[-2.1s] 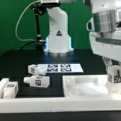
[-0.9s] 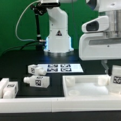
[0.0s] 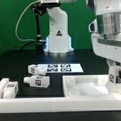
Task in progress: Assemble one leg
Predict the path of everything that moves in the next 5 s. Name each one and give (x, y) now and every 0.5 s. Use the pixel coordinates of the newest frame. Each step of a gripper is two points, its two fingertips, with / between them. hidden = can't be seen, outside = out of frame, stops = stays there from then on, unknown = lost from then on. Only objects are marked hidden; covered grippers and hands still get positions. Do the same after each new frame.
gripper: (116, 74)/outside (107, 74)/outside (104, 75)/outside (109, 76)/outside (109, 75)/(120, 75) (109, 74)/(116, 76) (108, 73)/(118, 77) (103, 74)/outside (103, 78)/outside (110, 77)/(120, 79) (111, 77)/(117, 80)

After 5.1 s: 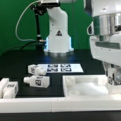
gripper: (111, 77)/(116, 79) (109, 76)/(118, 80) (104, 76)/outside (104, 76)/outside (109, 76)/(120, 77) (110, 75)/(117, 78) (112, 74)/(117, 79) (107, 75)/outside (102, 79)/outside (108, 79)/outside (110, 79)/(120, 80)

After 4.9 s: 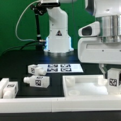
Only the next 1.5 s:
gripper: (110, 79)/(120, 80) (112, 77)/(118, 80) (115, 78)/(116, 81) (115, 77)/(115, 82)

